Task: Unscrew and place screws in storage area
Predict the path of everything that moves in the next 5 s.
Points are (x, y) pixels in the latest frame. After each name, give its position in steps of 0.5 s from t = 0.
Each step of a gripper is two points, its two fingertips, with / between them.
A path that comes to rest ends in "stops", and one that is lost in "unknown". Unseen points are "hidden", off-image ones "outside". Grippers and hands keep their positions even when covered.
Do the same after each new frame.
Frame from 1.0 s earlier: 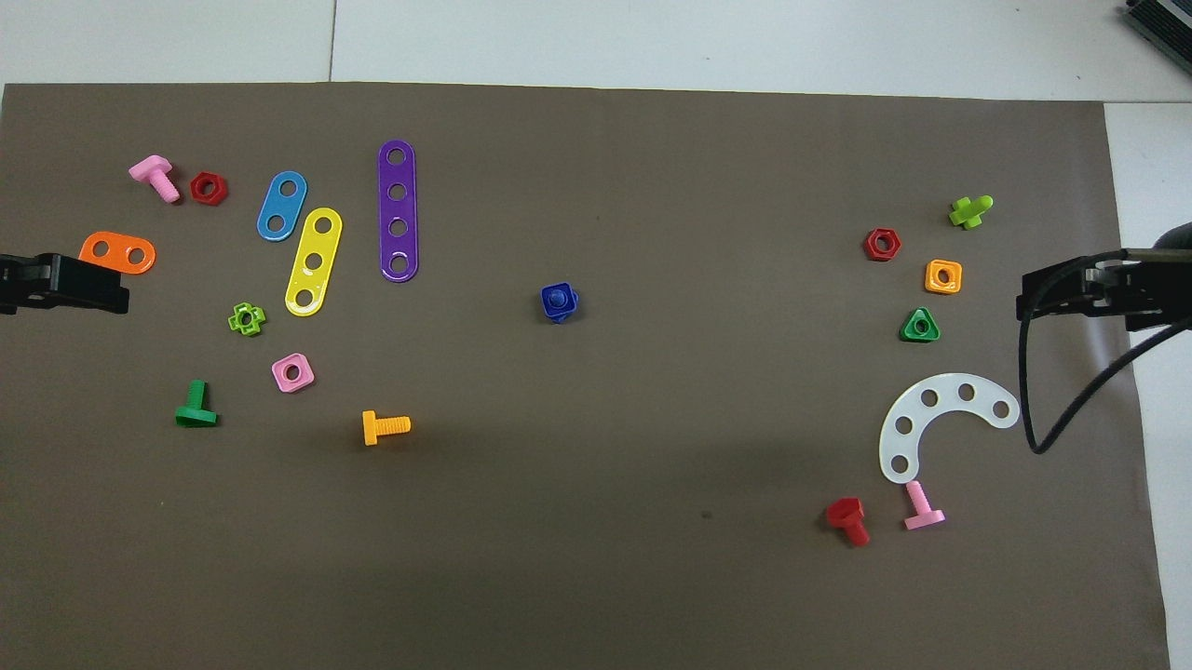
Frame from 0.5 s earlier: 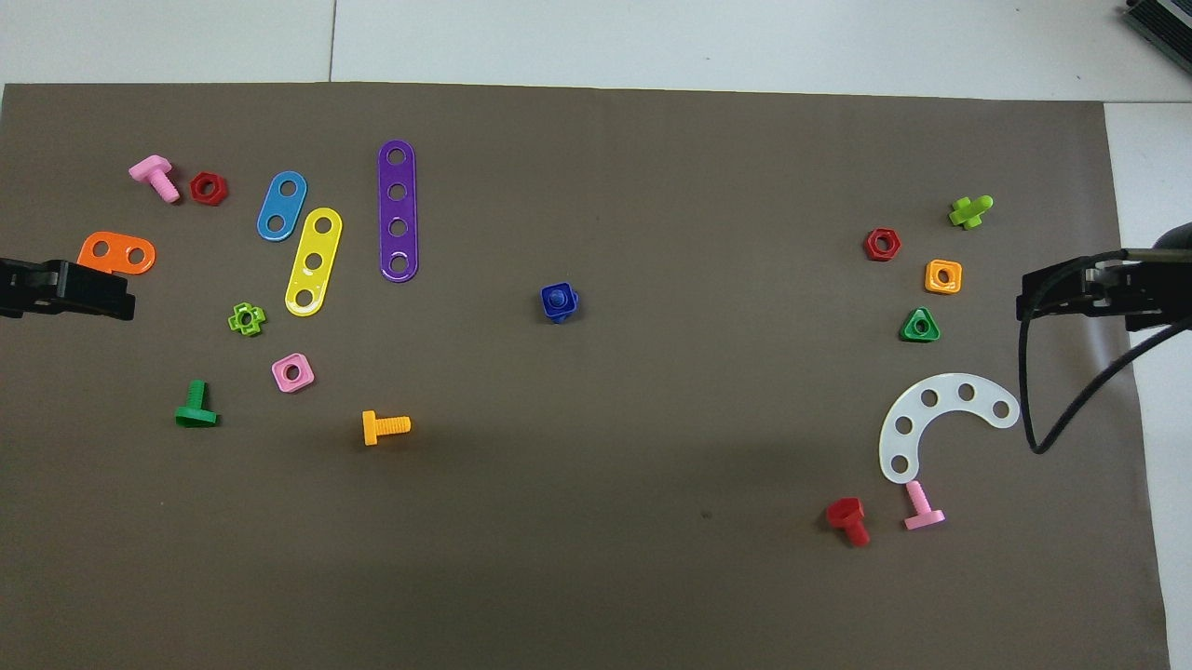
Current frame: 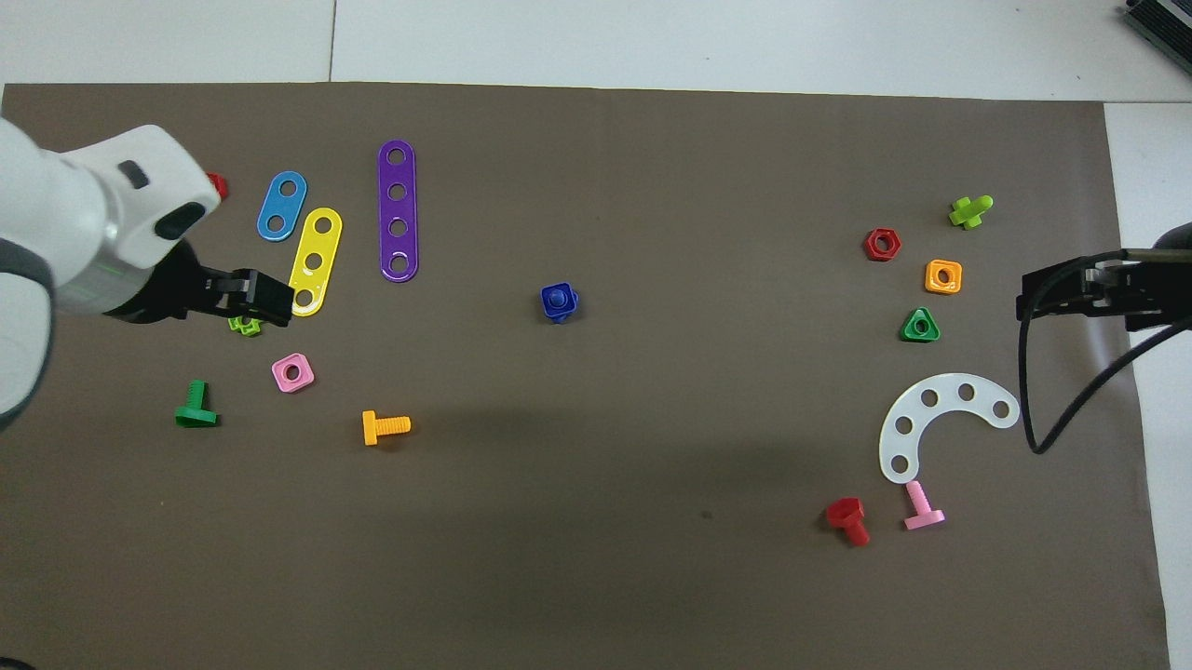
blue square nut: (557, 298) (557, 298) (557, 298) (557, 298) (557, 298) (557, 298) (557, 298) (539, 286) (440, 281) (360, 325) (376, 343)
robot's left gripper: (270, 313)/(174, 307) (464, 259)/(387, 267) (561, 263)/(494, 275) (571, 266)/(511, 274) (576, 284)/(525, 288) (574, 289)/(536, 292) (568, 294)/(537, 297) (563, 282)/(529, 286) (428, 267)/(392, 269) (380, 317)/(347, 318) (390, 330)/(351, 333)
robot's right gripper: (1130, 316)/(1026, 307) (1129, 316)/(1025, 307) (1129, 317)/(1025, 308) (1129, 317)/(1025, 308) (1129, 317)/(1025, 308) (1128, 318)/(1024, 309) (1129, 319)/(1025, 310) (1131, 320)/(1027, 310) (1093, 301)/(988, 294) (816, 281)/(728, 271) (621, 287)/(550, 274)

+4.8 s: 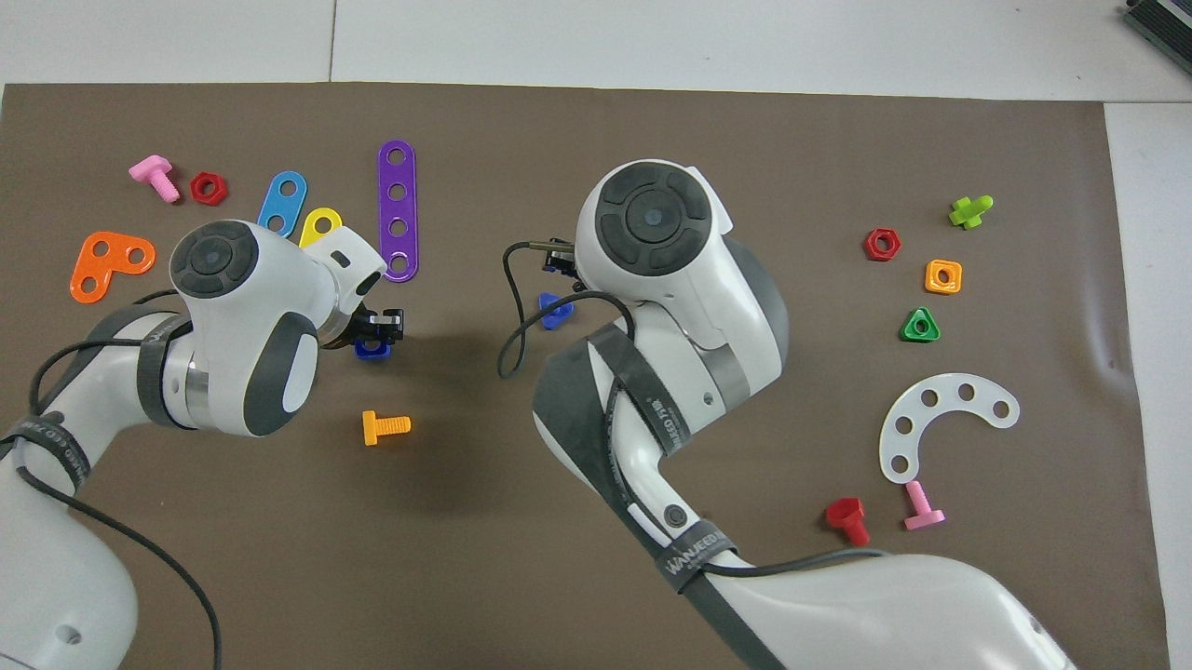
blue screw: (555, 309) hidden hidden hidden (665, 261) (789, 278) (860, 310) (861, 324) stops
robot's left gripper: (387, 332)/(355, 334) (402, 320)/(336, 325) (280, 307)/(202, 312) (172, 339)/(81, 339) (122, 360)/(17, 358) (97, 334)/outside (88, 300)/outside (90, 293)/outside (97, 295)/outside stops
robot's right gripper: (656, 281)/(581, 267) (590, 288)/(525, 278) (572, 297)/(540, 292) (567, 301)/(549, 299) (600, 276)/(587, 275) (820, 255)/(806, 256) (885, 304)/(872, 305) (871, 315)/(857, 316) (934, 283)/(867, 283) (1097, 290)/(1004, 281) outside/(1099, 324)

